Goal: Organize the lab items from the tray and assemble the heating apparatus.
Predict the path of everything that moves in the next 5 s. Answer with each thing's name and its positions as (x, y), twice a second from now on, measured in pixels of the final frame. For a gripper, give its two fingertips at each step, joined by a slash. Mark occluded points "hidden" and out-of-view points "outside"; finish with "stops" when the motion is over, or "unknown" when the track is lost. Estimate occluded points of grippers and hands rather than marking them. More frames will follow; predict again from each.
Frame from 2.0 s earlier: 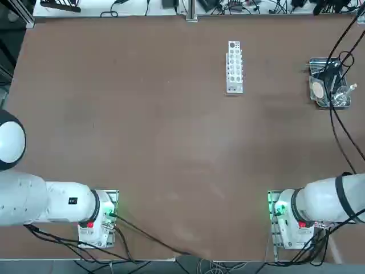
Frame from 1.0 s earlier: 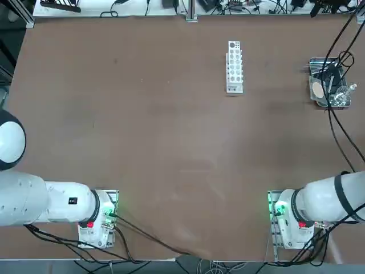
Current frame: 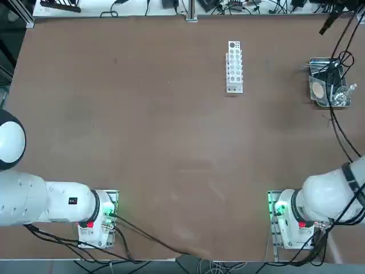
right gripper: (320, 33)/(322, 34) (321, 35)/(320, 47) (319, 40)/(317, 56) (316, 46)/(315, 61) (312, 52)/(313, 66) (310, 56)/(310, 69) (307, 59)/(308, 70) (306, 61)/(307, 71) (305, 61)/(306, 71) stops

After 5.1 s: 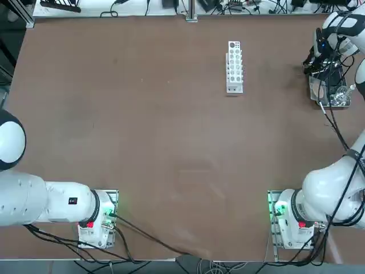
clear glass test tube: (319, 64) (319, 64) (320, 60) (321, 55) (324, 39) (318, 31) (306, 25) (282, 20) (257, 20) (248, 20) (238, 20)
right gripper: (303, 64)/(305, 73) (303, 64)/(304, 71) (305, 57)/(305, 64) (307, 49)/(307, 55) (309, 32)/(309, 39) (306, 19)/(305, 26) (298, 9)/(296, 16) (280, 2)/(279, 7) (260, 1)/(259, 5) (251, 0)/(250, 5) (240, 2)/(240, 7)

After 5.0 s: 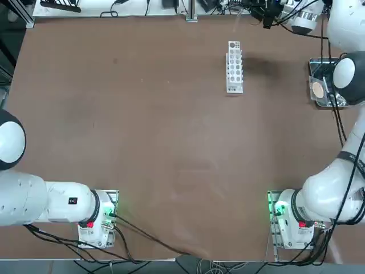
clear glass test tube: (238, 20) (237, 23) (236, 27) (236, 30) (235, 31) (235, 31) (235, 32) (235, 34) (235, 35) (234, 37) (234, 40)
right gripper: (240, 2)/(240, 7) (240, 5)/(239, 10) (239, 10)/(239, 15) (239, 13)/(238, 18) (238, 15)/(237, 19) (238, 16)/(237, 21) (237, 18)/(237, 22) (237, 20)/(236, 24) (237, 21)/(236, 26) (236, 23)/(235, 29) (235, 25)/(234, 33)

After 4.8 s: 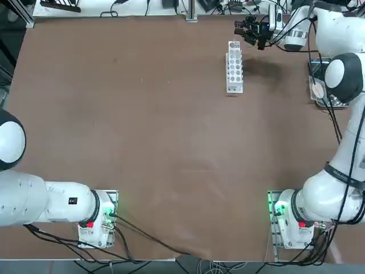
right gripper: (235, 24)/(234, 32) (235, 25)/(234, 33) (236, 23)/(235, 34) (244, 17)/(244, 29) (278, 6)/(278, 17) (311, 14)/(307, 23) (341, 33)/(340, 37) (359, 52)/(358, 56) (360, 65)/(358, 69) (355, 68)/(352, 77) (352, 71)/(348, 83)

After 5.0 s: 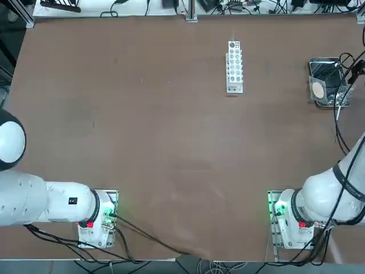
glass alcohol lamp: (342, 95) (342, 95) (342, 95) (342, 95) (342, 95) (342, 95) (342, 95) (342, 90) (342, 66) (326, 63) (304, 64)
right gripper: (352, 71)/(348, 83) (350, 71)/(347, 84) (349, 74)/(347, 86) (348, 76)/(346, 87) (347, 79)/(347, 89) (346, 83)/(350, 90) (346, 87)/(354, 92) (346, 81)/(354, 84) (347, 58)/(354, 60) (329, 54)/(337, 57) (305, 55)/(313, 58)

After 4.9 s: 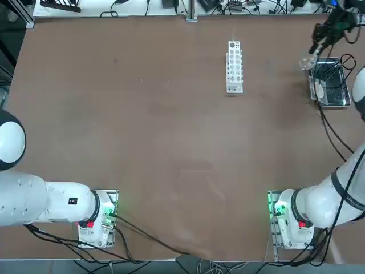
glass alcohol lamp: (309, 62) (291, 71) (281, 80) (279, 88) stops
right gripper: (310, 53)/(318, 55) (291, 64)/(299, 66) (281, 73)/(288, 75) (279, 82)/(286, 83) (278, 82)/(288, 83) (288, 63)/(305, 66) (320, 52)/(336, 56) (328, 52)/(344, 57) (336, 52)/(351, 57) (339, 54)/(354, 59) (338, 58)/(351, 62)

